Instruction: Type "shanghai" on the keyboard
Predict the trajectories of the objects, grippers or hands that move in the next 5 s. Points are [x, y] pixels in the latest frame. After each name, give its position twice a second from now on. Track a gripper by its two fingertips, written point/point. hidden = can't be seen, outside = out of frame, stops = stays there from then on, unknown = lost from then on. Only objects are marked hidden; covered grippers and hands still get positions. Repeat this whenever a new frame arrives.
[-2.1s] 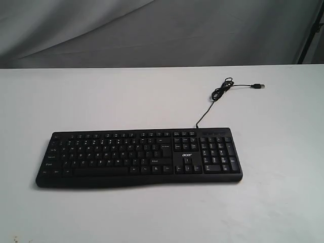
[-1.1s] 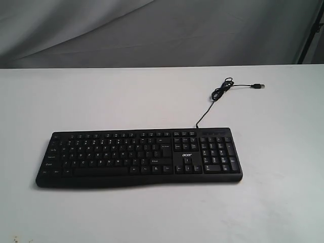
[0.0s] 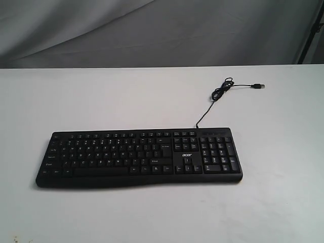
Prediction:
robot's right gripper: outside [254, 11]/[254, 11] [154, 14]/[154, 14] [124, 49]/[124, 49] outside [151, 30]/[151, 30] [120, 108]/[120, 108] [104, 126]/[104, 126] [100, 129]/[100, 129] [85, 137]/[85, 137] [78, 142]/[78, 142]

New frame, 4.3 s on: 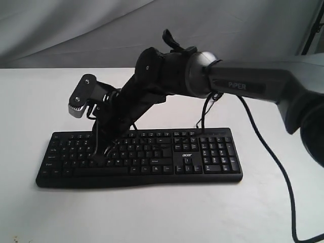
robot's right gripper: [93, 142]/[93, 142] [79, 141]/[79, 141] [76, 142]/[76, 142] [71, 146]/[71, 146] [67, 146]/[67, 146] [67, 149]/[67, 149] [65, 150]/[65, 150] [67, 154]/[67, 154] [67, 154]/[67, 154] [68, 157]/[68, 157] [68, 150]/[68, 150]

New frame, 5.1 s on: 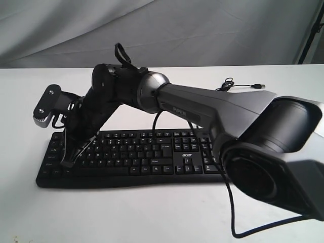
robot's right gripper: [66, 146]/[66, 146] [84, 146]/[84, 146] [101, 148]/[101, 148] [99, 148]/[99, 148] [100, 150]/[100, 150] [101, 152]/[101, 152] [102, 154]/[102, 154] [102, 153]/[102, 153] [102, 153]/[102, 153] [100, 153]/[100, 153] [74, 146]/[74, 146]

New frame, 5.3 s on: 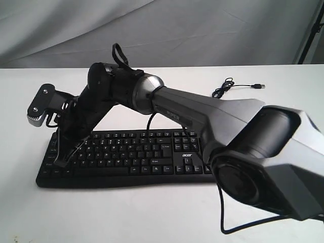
robot's right gripper: [58, 146]/[58, 146] [56, 151]/[56, 151] [56, 151]/[56, 151] [58, 154]/[58, 154] [59, 155]/[59, 155] [59, 152]/[59, 152] [75, 146]/[75, 146] [91, 140]/[91, 140] [84, 120]/[84, 120] [78, 107]/[78, 107] [99, 130]/[99, 130]

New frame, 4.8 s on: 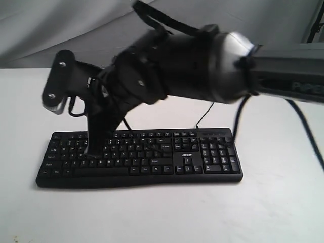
robot's right gripper: [94, 118]/[94, 118] [110, 148]/[110, 148] [105, 156]/[105, 156] [106, 155]/[106, 155] [103, 158]/[103, 158] [105, 159]/[105, 159] [106, 160]/[106, 160] [106, 162]/[106, 162] [104, 154]/[104, 154] [94, 151]/[94, 151] [93, 152]/[93, 152]

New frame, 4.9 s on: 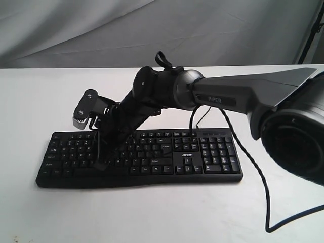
robot's right gripper: [94, 152]/[94, 152] [93, 154]/[93, 154] [93, 154]/[93, 154] [95, 149]/[95, 149] [99, 151]/[99, 151] [102, 151]/[102, 151] [102, 152]/[102, 152] [102, 154]/[102, 154] [101, 149]/[101, 149] [69, 145]/[69, 145] [58, 148]/[58, 148]

